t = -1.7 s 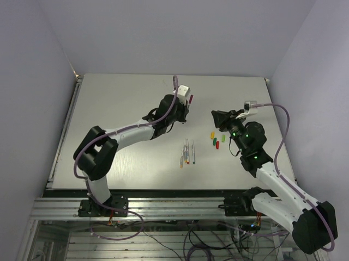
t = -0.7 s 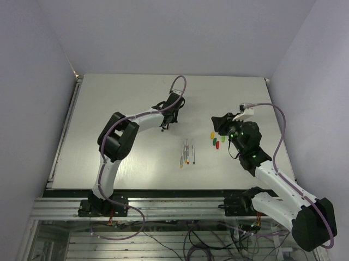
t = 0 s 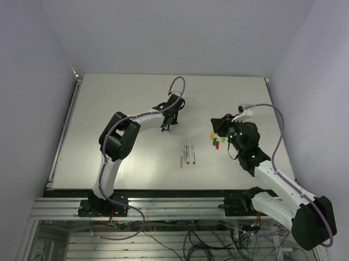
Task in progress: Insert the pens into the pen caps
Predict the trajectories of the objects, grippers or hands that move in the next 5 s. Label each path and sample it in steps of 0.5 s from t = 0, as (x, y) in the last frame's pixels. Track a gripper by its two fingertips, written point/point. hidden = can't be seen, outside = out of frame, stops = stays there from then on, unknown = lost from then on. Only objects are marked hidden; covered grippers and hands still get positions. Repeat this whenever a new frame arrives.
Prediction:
white pen with yellow end: (182, 157) (182, 157) (182, 157) (182, 157) (182, 157) (181, 156) (180, 155) (178, 154) (176, 151) (176, 146) (175, 134)
white pen with lime end: (185, 151) (185, 151) (185, 151) (185, 151) (185, 151) (185, 151) (187, 152) (190, 153) (193, 154) stops
white pen with red end: (188, 152) (188, 152) (188, 152) (188, 152) (188, 152) (188, 152) (190, 152) (194, 153) stops
white pen with dark green end: (194, 152) (194, 152) (194, 152) (194, 152) (194, 152) (194, 152) (195, 152) (197, 152) (200, 153) stops
robot's left gripper: (169, 118)/(173, 119) (169, 113)/(175, 114) (168, 117)/(175, 119) (174, 142)/(181, 145) (176, 148)/(184, 152) (176, 153)/(184, 158) (175, 154)/(180, 157) (176, 154)/(178, 155) (175, 150)/(176, 151) (174, 147)/(175, 147) (173, 134)/(174, 134)
robot's right gripper: (212, 119)/(216, 119) (214, 119)/(218, 119) (210, 120)/(224, 123) (216, 124)/(226, 127) (217, 124)/(227, 127) (217, 125)/(227, 128) (216, 125)/(227, 128) (215, 127)/(226, 130) (214, 128)/(225, 131) (215, 131)/(220, 132) (213, 128)/(217, 129)

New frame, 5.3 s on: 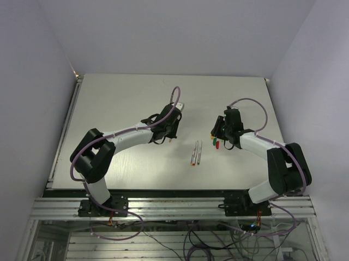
white pen with yellow end: (174, 131) (175, 130) (176, 130) (176, 130) (176, 130) (177, 130) (179, 127) (195, 122) (202, 118) (204, 118) (207, 119)
yellow pen cap: (212, 135) (212, 135) (212, 135) (212, 135) (212, 135) (212, 133) (211, 124) (214, 104) (216, 103) stops
robot's left gripper: (173, 131)/(174, 131) (174, 130)/(175, 131) (174, 130)/(176, 130) (174, 130)/(175, 131) (174, 130)/(176, 131) (175, 131)/(176, 131) (178, 128)/(179, 128) (194, 123)/(195, 123) (201, 120)/(202, 120) (204, 120)/(205, 120) (206, 121)/(207, 122)
robot's right gripper: (212, 132)/(217, 133) (211, 131)/(215, 132) (212, 132)/(216, 133) (211, 133)/(215, 134) (210, 133)/(213, 134) (211, 133)/(211, 133) (212, 119)/(212, 119) (215, 102)/(215, 102) (218, 102)/(218, 102) stops

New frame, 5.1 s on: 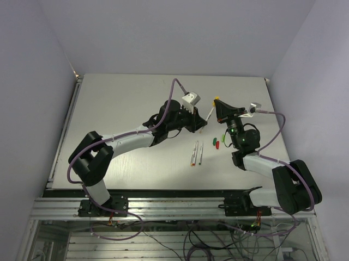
yellow pen cap: (215, 101) (216, 101) (217, 101) (216, 101) (216, 102) (215, 103) (212, 105) (208, 106) (207, 105) hidden hidden
robot's left gripper: (206, 122)/(207, 122) (206, 122)/(207, 122) (206, 122)/(207, 122) (206, 122)/(207, 123) (206, 122)/(207, 123) (206, 122)/(207, 123) (205, 121)/(206, 122) (204, 119)/(205, 120) (198, 116)/(199, 116) (199, 96)/(199, 96) (185, 96)/(188, 98)
robot's right gripper: (217, 99)/(217, 99) (219, 98)/(219, 98) (219, 99)/(219, 99) (218, 99)/(218, 99) (218, 100)/(218, 100) (217, 101)/(217, 101) (213, 103)/(213, 103) (209, 105)/(209, 105) (206, 104)/(206, 104) (197, 121)/(197, 121) (200, 115)/(202, 115)

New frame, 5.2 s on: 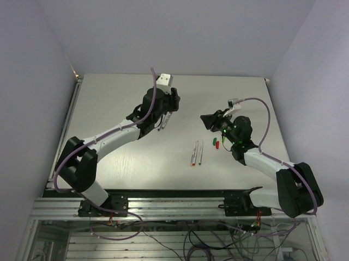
white pen with yellow end: hidden hidden hidden hidden (134, 133) (137, 126) (143, 122) (152, 118) (155, 117) stops
robot's left gripper: (168, 95)/(178, 96) (143, 124)/(156, 122) (131, 139)/(145, 130) (127, 144)/(141, 134) (121, 140)/(134, 130) (131, 121)/(139, 116) (143, 115)/(144, 114) (155, 110)/(155, 110) (155, 110)/(161, 109) (151, 110)/(160, 109) (160, 108)/(170, 110)
robot's right gripper: (202, 115)/(205, 115) (199, 115)/(205, 114) (195, 119)/(203, 117) (193, 121)/(201, 118) (192, 122)/(199, 120) (191, 123)/(198, 121) (192, 122)/(199, 120) (193, 120)/(200, 118) (193, 120)/(201, 118) (196, 118)/(204, 116) (207, 117)/(214, 117)

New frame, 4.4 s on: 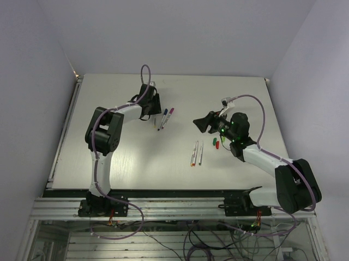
white pen with lime end: (193, 154) (193, 154) (193, 154) (193, 154) (193, 154) (193, 154) (192, 154) (189, 152) (187, 151) (184, 146) (182, 140)
robot's left gripper: (154, 110)/(162, 109) (149, 103)/(160, 103) (177, 130)/(187, 135) (183, 142)/(192, 148) (185, 146)/(193, 153) (187, 148)/(196, 155) (188, 149)/(195, 156) (185, 150)/(191, 154) (185, 150)/(189, 153) (184, 147)/(184, 147) (179, 139)/(180, 139)
robot's right gripper: (194, 120)/(202, 118) (203, 114)/(212, 114) (220, 118)/(228, 119) (229, 122)/(238, 124) (229, 122)/(238, 125) (229, 123)/(237, 126) (229, 123)/(237, 126) (228, 124)/(236, 126) (229, 125)/(238, 129) (229, 130)/(236, 133) (226, 133)/(231, 135)

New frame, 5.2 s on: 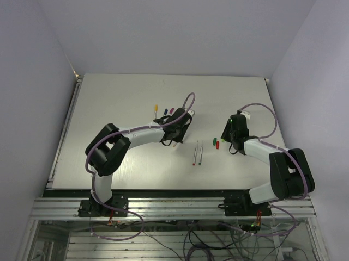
white pen with lime end: (181, 138) (182, 137) (182, 138) (183, 137) (185, 135) (194, 130) (204, 130) (209, 128) (211, 126) stops
lime green pen cap: (223, 138) (223, 138) (222, 139) (222, 139) (222, 139) hidden (226, 111) stops
robot's left gripper: (180, 137)/(180, 137) (181, 137)/(181, 137) (181, 137)/(182, 137) (182, 137)/(182, 137) (185, 135)/(185, 135) (193, 130)/(194, 131) (204, 130)/(204, 130) (208, 133)/(209, 133) (209, 127)/(210, 128) stops
robot's right gripper: (224, 133)/(230, 135) (223, 134)/(228, 136) (223, 135)/(227, 136) (225, 136)/(226, 137) (224, 136)/(224, 136) (226, 118)/(226, 118) (228, 110)/(228, 110) (227, 108)/(227, 108) stops

